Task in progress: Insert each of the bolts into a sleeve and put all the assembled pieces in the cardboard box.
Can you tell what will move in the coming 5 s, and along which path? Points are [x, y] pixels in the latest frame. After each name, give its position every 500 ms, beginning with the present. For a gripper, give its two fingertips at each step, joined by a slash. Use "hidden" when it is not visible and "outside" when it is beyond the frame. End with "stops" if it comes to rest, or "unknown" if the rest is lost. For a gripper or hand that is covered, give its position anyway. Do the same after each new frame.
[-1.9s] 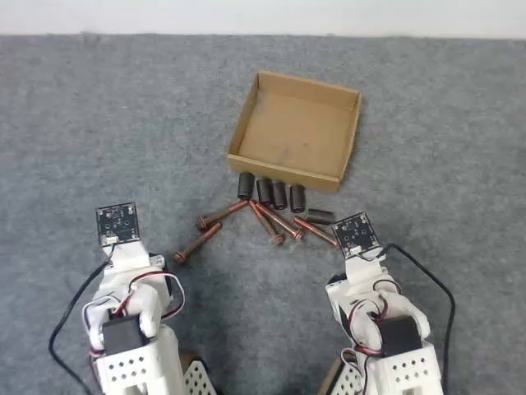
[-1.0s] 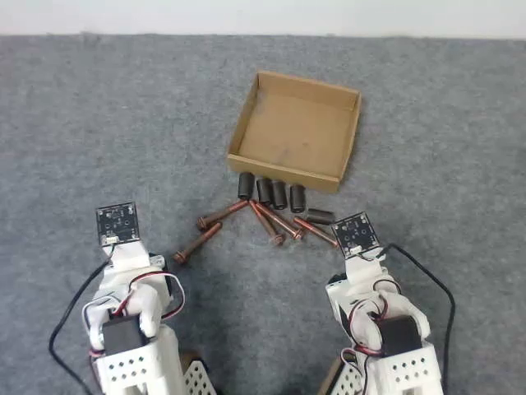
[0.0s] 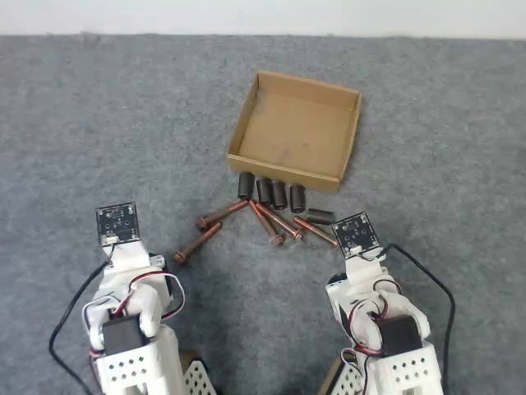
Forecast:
left gripper: [148, 266]/[156, 264] [148, 266]/[156, 264] [152, 261]/[160, 259] [174, 214]/[182, 213] [172, 214]/[181, 213] stops
right gripper: [336, 281]/[344, 278] [336, 281]/[344, 278] [335, 278]/[344, 275] [365, 263]/[374, 262] [377, 245]/[386, 243] [377, 231]/[387, 225] [362, 225]/[376, 216] [339, 228]/[355, 215] [330, 228]/[343, 211] [322, 227]/[330, 207] [337, 215]/[346, 198]

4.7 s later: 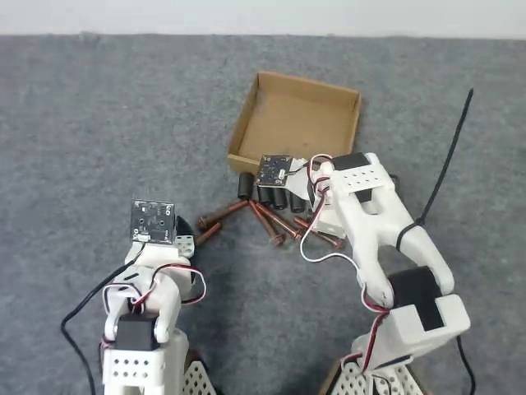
left gripper: [169, 216]/[178, 216] [170, 216]/[178, 216] [171, 216]/[179, 216] [171, 216]/[179, 216] [171, 216]/[179, 216] [171, 216]/[179, 216] [171, 216]/[179, 216] [171, 216]/[179, 216] [171, 216]/[179, 216] [170, 213]/[178, 213] [162, 197]/[171, 197]
right gripper: [319, 227]/[325, 206] [350, 208]/[360, 193] [380, 188]/[395, 180] [426, 198]/[442, 197] [449, 216]/[466, 218] [452, 222]/[468, 225] [447, 219]/[463, 221] [440, 227]/[456, 230] [433, 238]/[449, 241] [427, 248]/[444, 252] [426, 258]/[443, 263]

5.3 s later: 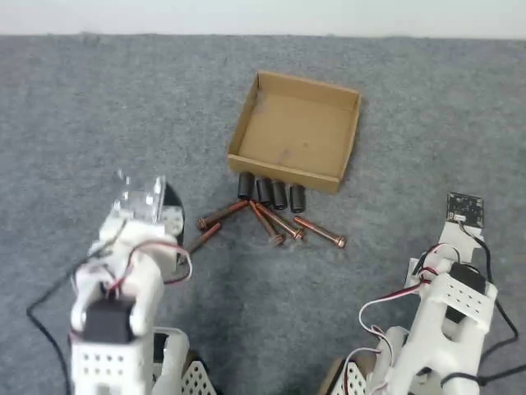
left gripper: [157, 182]/[165, 182] [249, 189]/[259, 197] [298, 215]/[300, 234] [311, 216]/[312, 239] [317, 218]/[317, 243] [320, 221]/[320, 245] [321, 221]/[332, 239] [319, 221]/[334, 238] [323, 230]/[333, 241] [323, 223]/[331, 232] [321, 213]/[328, 220]
right gripper: [426, 262]/[442, 267] [437, 265]/[454, 271] [503, 339]/[510, 355] [505, 344]/[511, 360] stops

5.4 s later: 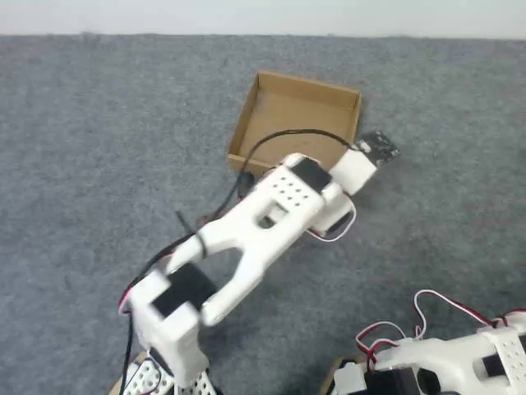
black sleeve: hidden hidden hidden hidden [295, 139] [286, 156] [286, 186] [285, 193] [284, 193] hidden hidden
copper bolt: hidden hidden [192, 180] [166, 195] [140, 210] [135, 213] [133, 209] [189, 178] [252, 149] [280, 156] [279, 161]
left gripper: [320, 204]/[326, 211] [242, 180]/[250, 184] [184, 172]/[193, 173] [158, 185]/[168, 184] [131, 199]/[142, 196] [126, 202]/[136, 198] [124, 198]/[135, 194] [181, 167]/[194, 167] [245, 140]/[259, 142] [274, 148]/[289, 151] [273, 154]/[287, 157]
right gripper: [505, 346]/[511, 362] [475, 289]/[488, 299] [431, 237]/[447, 242] [364, 193]/[382, 196] [298, 149]/[317, 149] [277, 158]/[296, 154] [276, 189]/[296, 184] [275, 196]/[295, 191] stops

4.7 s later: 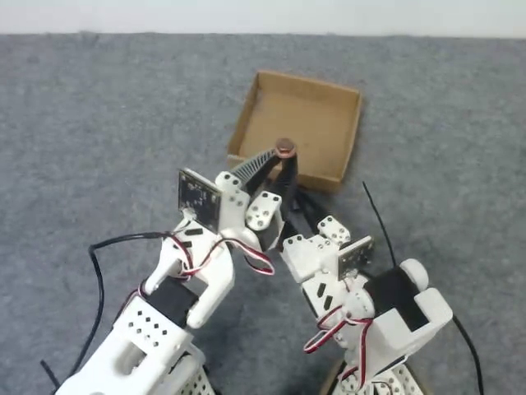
copper bolt: [284, 160] [276, 162] [275, 164] [279, 163] [280, 172] [278, 189] [279, 192] [282, 198] stops
left gripper: [277, 153]/[292, 156] [270, 155]/[284, 158] [269, 156]/[284, 160] [273, 156]/[287, 160] [274, 165]/[288, 169] [270, 181]/[285, 185] [270, 182]/[288, 189] [270, 182]/[301, 195] [263, 178]/[296, 190] [261, 174]/[293, 185] [207, 161]/[239, 164]

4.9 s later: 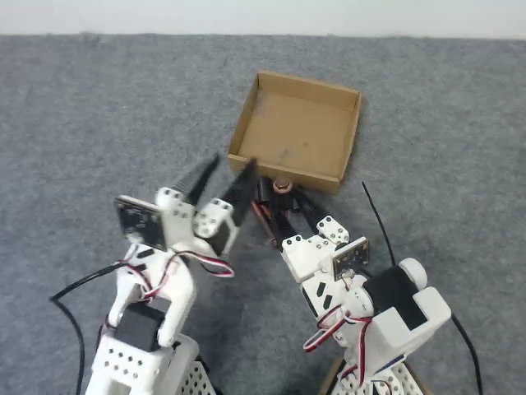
black sleeve: [282, 196] [283, 196] [299, 181] [327, 136] [332, 109] [330, 113] hidden hidden [343, 150] hidden hidden
copper bolt: [282, 198] [283, 199] [299, 183] [327, 140] [333, 116] [330, 135] [335, 144] [341, 145] [342, 151] hidden hidden
left gripper: [219, 155]/[254, 160] [162, 184]/[181, 182] [132, 210]/[142, 205] [141, 221]/[150, 219] stops
right gripper: [273, 197]/[293, 192] [274, 197]/[294, 191] [290, 181]/[310, 174] [317, 135]/[337, 130] [322, 108]/[341, 105] [321, 125]/[339, 124] [328, 132]/[346, 132] [335, 125]/[356, 125] [338, 116]/[362, 117] [318, 145]/[341, 143] [294, 188]/[316, 184]

